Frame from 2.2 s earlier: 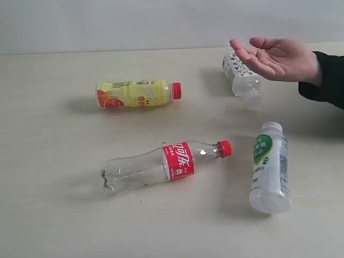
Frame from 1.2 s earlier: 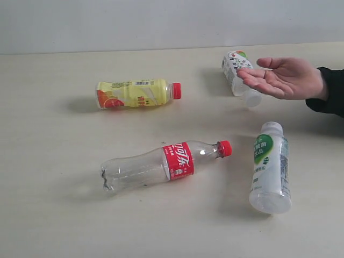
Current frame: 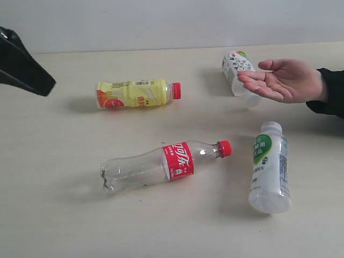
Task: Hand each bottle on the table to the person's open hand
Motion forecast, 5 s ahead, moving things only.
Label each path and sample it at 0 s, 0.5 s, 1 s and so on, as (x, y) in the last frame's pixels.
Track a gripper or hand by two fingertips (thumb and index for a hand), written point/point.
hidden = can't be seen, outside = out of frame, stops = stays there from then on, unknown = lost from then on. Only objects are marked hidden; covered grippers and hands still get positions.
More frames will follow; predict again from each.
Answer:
clear cola bottle with red label: (164, 166) (164, 166) (164, 166) (164, 165) (164, 164) (164, 162) (162, 162) (189, 124) (228, 71) (240, 65) (259, 61)
robot's left gripper: (46, 91)/(46, 91) (112, 144)/(115, 151) (147, 129)/(161, 166) (150, 147)/(163, 183) (155, 151)/(167, 186) (153, 155)/(165, 189) (153, 160)/(162, 185) (154, 142)/(175, 163) (208, 69)/(245, 83) (227, 67)/(267, 69) (269, 71)/(303, 59)

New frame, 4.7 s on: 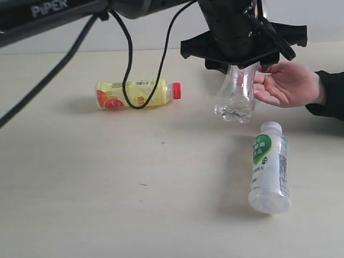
clear cola bottle with red label: (245, 63) (266, 59) (270, 58) (269, 58) (268, 58) (264, 64) (269, 72) (277, 82) (282, 87) (304, 60) hidden
person's hand: (259, 68)/(240, 75) (259, 67)/(239, 76) (257, 68)/(236, 79) (255, 70)/(231, 82) (252, 72)/(226, 86) (252, 73)/(225, 86) (255, 74)/(231, 88) (260, 75)/(239, 90) (267, 73)/(251, 89) (293, 48)/(275, 56) outside
robot's left gripper: (233, 69)/(270, 67) (275, 68)/(307, 52) (277, 79)/(304, 61) (273, 84)/(307, 62) (267, 90)/(313, 66) (270, 90)/(303, 76) (280, 102)/(314, 90) (283, 116)/(333, 101) (276, 105)/(340, 94) (249, 76)/(320, 76) (227, 96)/(290, 119)

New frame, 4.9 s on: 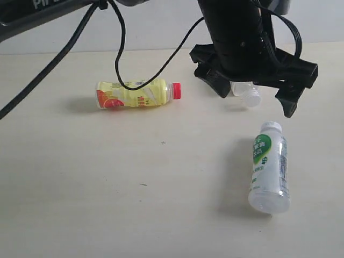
white bottle with green label: (270, 169) (270, 169) (270, 169) (270, 169) (270, 169) (270, 169) (270, 169) (270, 169) (265, 168) (264, 155) (266, 136)
person's hand: outside outside (341, 38)/(332, 67) (304, 44)/(292, 61) (261, 54)/(245, 60) (255, 58)/(239, 62) (253, 60)/(237, 65) (253, 59)/(237, 66) (255, 59)/(238, 65) stops
robot's left gripper: (230, 93)/(294, 114) (192, 111)/(251, 144) (141, 142)/(194, 185) (138, 161)/(189, 203) (153, 168)/(212, 198) (194, 146)/(258, 174) (240, 134)/(305, 168) (244, 144)/(302, 178) (245, 156)/(299, 190) (248, 165)/(280, 186) (249, 140)/(286, 161)

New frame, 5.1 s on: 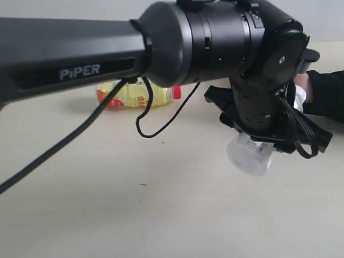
white bottle with green label: (266, 132) (278, 84) (290, 37) (276, 59) (274, 71) (273, 70) (272, 71) (271, 74) (274, 78) (279, 75) (309, 61)
person's hand: (256, 61)/(239, 67) (257, 62)/(239, 68) (257, 62)/(239, 68) (257, 64)/(240, 72) (258, 67)/(241, 76) (258, 66)/(241, 76) (258, 66)/(241, 77) (258, 67)/(241, 78) (260, 68)/(243, 82) (269, 64)/(250, 81) (306, 49)/(286, 70)
robot's left gripper: (251, 132)/(290, 152) (299, 87)/outside (283, 50)/(328, 35) (277, 78)/(313, 62) (277, 91)/(309, 74) (275, 89)/(306, 71) (273, 90)/(305, 72) (272, 91)/(304, 74) (265, 95)/(312, 70) (260, 98)/(307, 76) (263, 71)/(321, 53)

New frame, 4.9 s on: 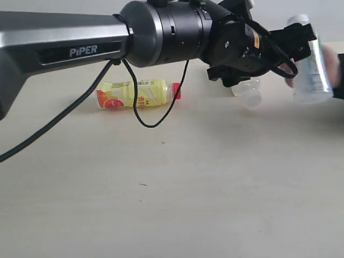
person's hand: (306, 49)/(286, 70) outside outside outside outside (291, 44)/(286, 55) (277, 58)/(267, 67) (262, 72)/(247, 79) (259, 76)/(243, 83) stops
robot's left gripper: (261, 78)/(316, 60) (259, 53)/(323, 41) (249, 57)/(311, 58) (247, 59)/(308, 62) (245, 60)/(305, 65) (215, 66)/(267, 78) (166, 67)/(203, 87) (134, 51)/(150, 78) (134, 63)/(137, 91) (129, 73)/(130, 100) (130, 83)/(132, 110)

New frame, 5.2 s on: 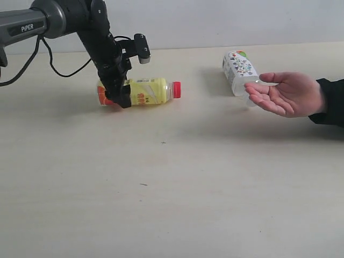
yellow bottle with red cap: (138, 91) (137, 89) (138, 66) (164, 40) (226, 49) (300, 33) (299, 63) (288, 82) (287, 84) (291, 83) (305, 74)
person's hand: (260, 77)/(245, 84) (259, 77)/(244, 85) (259, 78)/(242, 87) (260, 77)/(240, 87) (262, 75)/(241, 84) (264, 73)/(242, 81) (265, 73)/(244, 81) (265, 74)/(245, 86) (266, 74)/(247, 88) (278, 70)/(258, 83) (301, 58)/(279, 66)
robot's left gripper: (130, 85)/(131, 108) (127, 86)/(130, 104) (125, 71)/(134, 87) (149, 51)/(169, 62) (204, 65)/(239, 70) (297, 48)/(343, 32) (301, 92)/(339, 74) (289, 107)/(324, 92) (286, 109)/(330, 89) (283, 107)/(336, 85) (293, 79)/outside

